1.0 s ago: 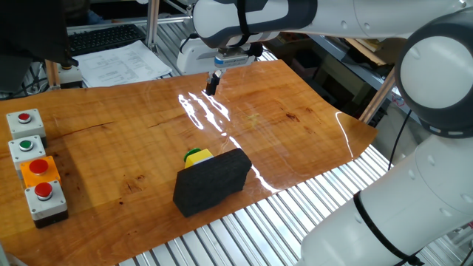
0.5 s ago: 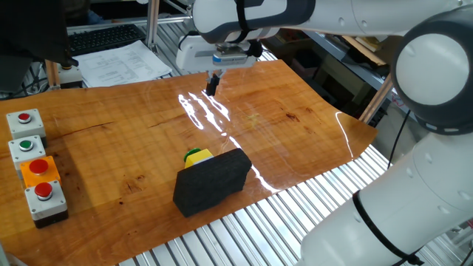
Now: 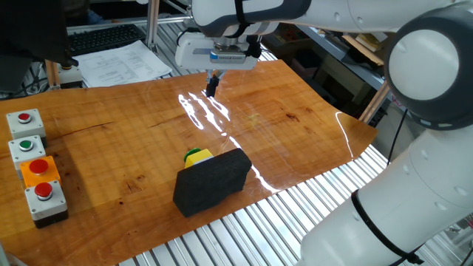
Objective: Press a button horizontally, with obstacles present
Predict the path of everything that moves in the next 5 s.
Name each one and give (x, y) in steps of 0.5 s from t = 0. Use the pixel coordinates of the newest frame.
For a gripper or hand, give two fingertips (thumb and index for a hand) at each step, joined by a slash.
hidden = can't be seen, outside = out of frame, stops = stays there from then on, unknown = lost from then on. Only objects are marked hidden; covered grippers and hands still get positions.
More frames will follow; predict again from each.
gripper: (210, 96)/(210, 96) (209, 100)/(209, 100) (209, 104)/(209, 104) (210, 107)/(210, 107) (210, 107)/(210, 107) (207, 110)/(207, 110) (198, 116)/(198, 116) (188, 125)/(188, 125) (183, 132)/(183, 132) (182, 139)/(182, 139) (183, 141)/(183, 141)

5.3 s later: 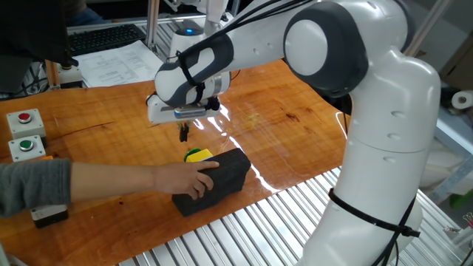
hand on the left: (189, 163)/(219, 164) (189, 163)/(219, 164) (189, 163)/(219, 164) (189, 163)/(219, 164) (189, 164)/(219, 164) (190, 165)/(219, 165) (191, 167)/(220, 168) (190, 166)/(218, 166) (189, 166)/(218, 166) (189, 166)/(219, 166) (121, 136)/(152, 137)
gripper: (184, 141)/(184, 141) (185, 144)/(185, 144) (186, 149)/(186, 149) (188, 151)/(188, 151) (190, 154)/(190, 154) (193, 157)/(193, 157) (196, 159)/(196, 159) (193, 153)/(193, 153) (189, 139)/(189, 139) (192, 122)/(192, 122) (199, 112)/(199, 112)

